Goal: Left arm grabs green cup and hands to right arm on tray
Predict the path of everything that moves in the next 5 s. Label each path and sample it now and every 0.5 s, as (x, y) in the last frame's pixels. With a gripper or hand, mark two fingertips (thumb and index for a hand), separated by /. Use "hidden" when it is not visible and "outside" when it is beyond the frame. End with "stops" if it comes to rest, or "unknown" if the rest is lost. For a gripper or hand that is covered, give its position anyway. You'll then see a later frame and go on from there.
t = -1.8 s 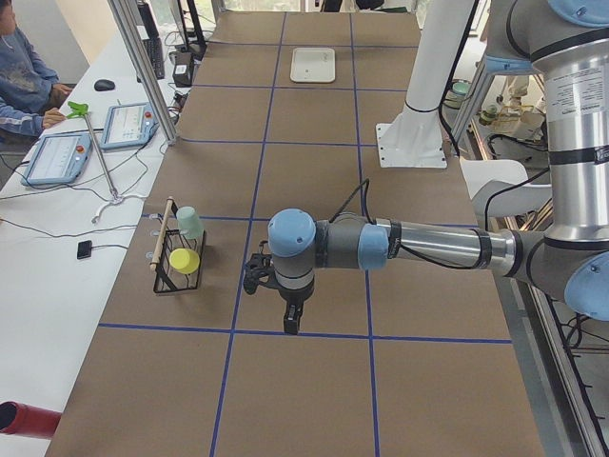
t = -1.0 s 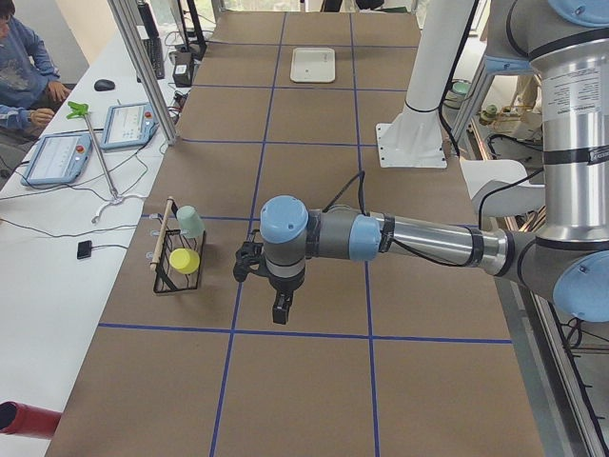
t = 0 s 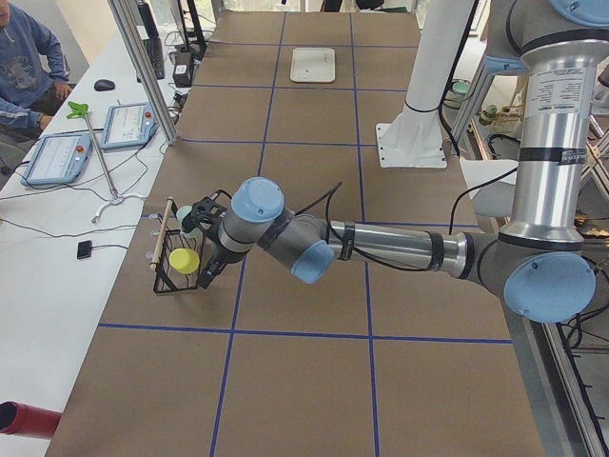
robot's left gripper: (203, 281)/(225, 254) (184, 250)/(205, 225) (174, 225)/(190, 201) (177, 215)/(190, 193) (178, 220)/(189, 201) (180, 225)/(192, 207) (182, 226)/(194, 207) (184, 229)/(195, 211) (184, 228)/(194, 212) (183, 224)/(191, 212) (182, 217)/(192, 204)

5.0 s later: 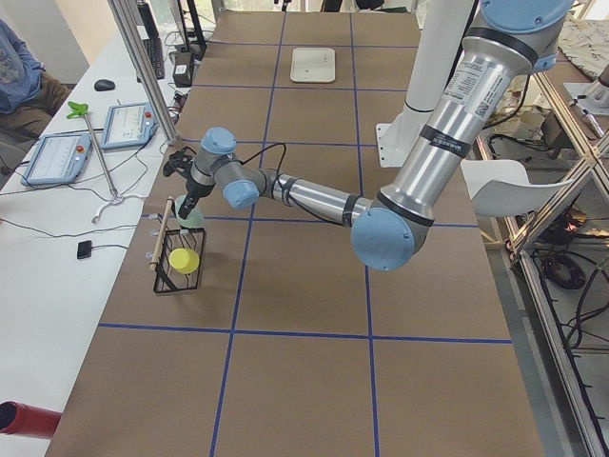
pale green cup: (188, 211) (192, 195) (195, 178) (204, 158) (219, 133) (234, 108) (252, 85) hidden hidden hidden hidden
human hand on the left: outside outside outside (23, 62)/(30, 67) (28, 66)/(34, 71) (32, 70)/(39, 75) (35, 73)/(43, 78) (35, 69)/(42, 73) (37, 69)/(44, 73) (38, 72)/(46, 76) (40, 74)/(48, 78)
human hand on the right: outside outside outside (42, 57)/(50, 61) (41, 62)/(48, 66) (40, 66)/(47, 71) stops
robot's left gripper: (183, 217)/(192, 203) (183, 207)/(192, 191) (187, 189)/(193, 171) (197, 172)/(200, 153) (208, 152)/(209, 133) (225, 123)/(225, 103) (252, 91)/(250, 69) (279, 62)/(277, 40) (291, 41)/(287, 17) (299, 38)/(295, 14) (305, 37)/(301, 14)
robot's right gripper: (278, 18)/(271, 11) (278, 18)/(271, 11) (275, 17)/(269, 12) (267, 12)/(264, 9) (262, 7)/(261, 7) (258, 10)/(258, 18) (267, 10)/(263, 22) (281, 1)/(274, 20) (305, 1)/(295, 27) outside/(302, 23) outside/(301, 22)

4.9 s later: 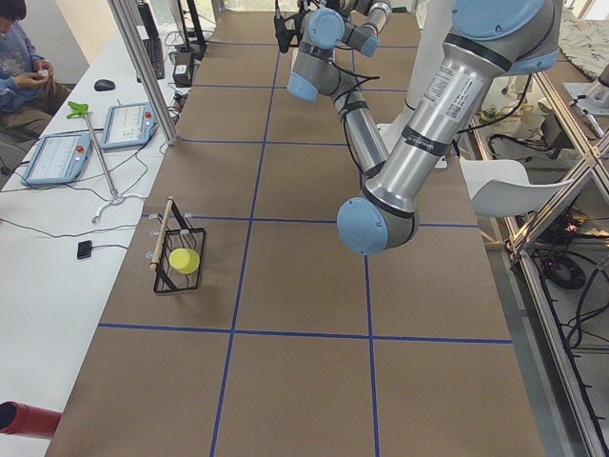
robot's right gripper: outside/(301, 22) outside/(300, 24) outside/(298, 24) (305, 0)/(297, 24) (303, 2)/(297, 20) (302, 4)/(298, 18) (302, 5)/(298, 18) stops

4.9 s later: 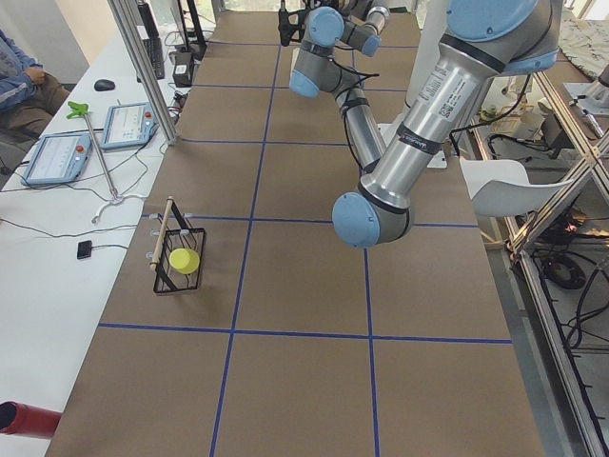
pale green cup: hidden hidden hidden (271, 48) (268, 41) (277, 34) (285, 27) (293, 22) (299, 24) (304, 26) (305, 39)
human hand on the right: (36, 76)/(42, 82) (36, 72)/(42, 76) (35, 67)/(41, 71) (42, 68)/(47, 74) (53, 76)/(56, 84) (57, 82)/(60, 89) (62, 88)/(64, 94) (65, 92)/(67, 97) stops
robot's left gripper: (309, 40)/(307, 7) (307, 41)/(305, 9) (304, 45)/(302, 13) (292, 64)/(291, 34) (273, 106)/(276, 79) (252, 162)/(258, 137) (246, 229)/(257, 205) (252, 278)/(264, 251) (264, 321)/(273, 290) (276, 340)/(282, 306) (278, 336)/(283, 302)
robot's right gripper: (301, 9)/(301, 11) (298, 14)/(298, 16) (282, 32)/(282, 33) (263, 45)/(263, 46) (257, 48)/(257, 48) (263, 40)/(263, 39) (279, 32)/(279, 31) (289, 31)/(289, 30) (295, 32)/(295, 32) (300, 34)/(300, 33) (301, 48)/(301, 47)

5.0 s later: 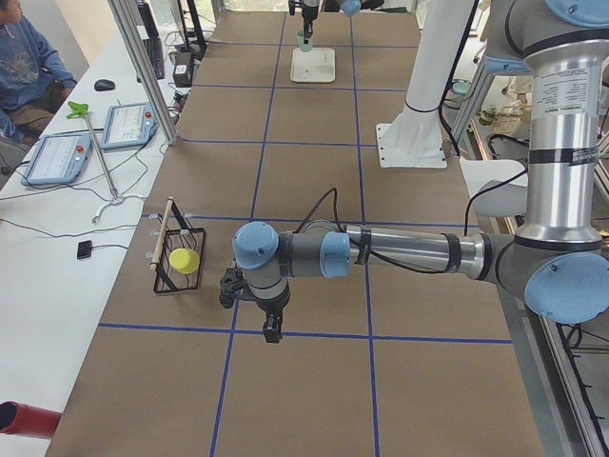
pale green cup: (305, 41) (306, 47) (307, 53) (307, 59) stops
robot's right gripper: (301, 49)/(301, 49) (301, 63)/(301, 62) (303, 67)/(303, 66) (303, 70)/(302, 62) (301, 58)/(298, 49) (295, 32)/(290, 23) (307, 23)/(303, 14) (310, 13)/(307, 3) stops

